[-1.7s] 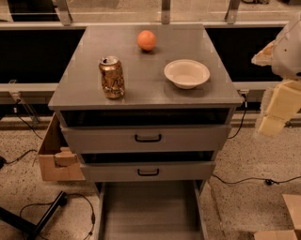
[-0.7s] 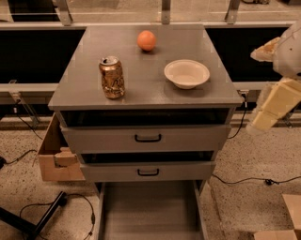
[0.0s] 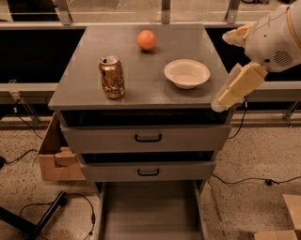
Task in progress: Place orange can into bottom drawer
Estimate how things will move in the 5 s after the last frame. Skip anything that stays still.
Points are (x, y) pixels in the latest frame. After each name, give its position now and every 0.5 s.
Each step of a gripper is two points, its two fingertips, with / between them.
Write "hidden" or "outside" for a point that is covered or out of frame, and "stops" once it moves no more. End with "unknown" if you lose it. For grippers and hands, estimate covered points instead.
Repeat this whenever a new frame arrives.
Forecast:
orange can: (112, 77) (112, 77) (112, 77) (112, 77) (112, 77) (112, 77) (112, 77) (112, 77) (111, 76) (110, 74) (122, 68)
robot gripper: (215, 108)/(223, 37) (205, 106)/(216, 36) (188, 103)/(200, 36) (168, 99)/(179, 37) (147, 97)/(160, 40) (129, 96)/(144, 44) (116, 95)/(134, 47) (104, 91)/(123, 51) (100, 83)/(115, 56) (99, 78)/(111, 58) (110, 72)/(122, 52)

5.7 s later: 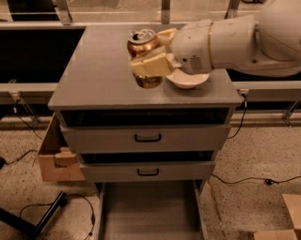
orange can: (145, 58) (167, 87) (189, 116) (202, 140) (201, 146) (186, 170) (175, 187) (168, 199) (166, 202) (163, 200) (159, 199)
robot gripper: (132, 66)/(147, 37) (153, 95)/(168, 66) (174, 125)/(189, 95) (188, 149)/(202, 120) (187, 153)/(201, 126) (173, 176)/(186, 152) (163, 192)/(176, 172) (158, 205)/(169, 186) (156, 206)/(167, 188) (153, 205)/(163, 187) (150, 203)/(159, 187)

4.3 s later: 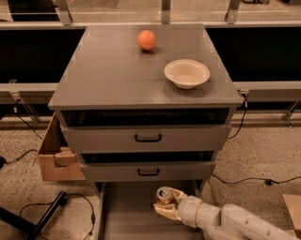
orange can: (164, 201) (160, 199) (154, 199) (148, 203) (144, 208) (141, 212) (140, 214) (140, 216) (141, 217) stops
robot gripper: (154, 205)/(165, 187) (151, 204)/(160, 187) (147, 205)/(155, 188) (141, 209)/(148, 193) (137, 214)/(145, 197) (135, 218)/(142, 202) (134, 220)/(141, 204) (133, 223)/(141, 204) (132, 229)/(144, 199) (133, 233)/(148, 195) (136, 233)/(151, 194)

